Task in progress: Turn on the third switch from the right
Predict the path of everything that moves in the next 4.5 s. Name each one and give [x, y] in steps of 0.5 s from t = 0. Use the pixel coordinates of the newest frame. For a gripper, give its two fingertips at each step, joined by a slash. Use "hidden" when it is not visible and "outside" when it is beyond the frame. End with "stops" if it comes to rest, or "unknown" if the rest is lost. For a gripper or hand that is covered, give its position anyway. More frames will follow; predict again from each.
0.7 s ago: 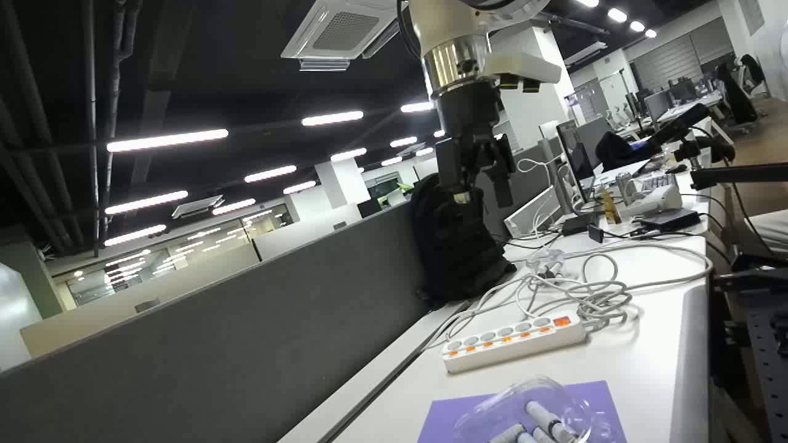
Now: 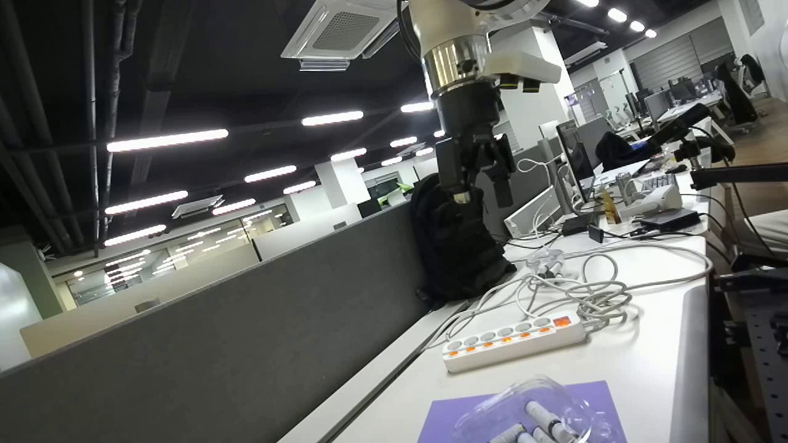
robot gripper: [463, 203]/[505, 206] [466, 216]/[508, 217] [472, 233]/[514, 231] [486, 271]/[524, 260] [495, 299]/[527, 281] [502, 312]/[527, 295] [508, 320]/[526, 307] [513, 328]/[524, 320] [517, 336]/[522, 333] [518, 337]/[522, 335]

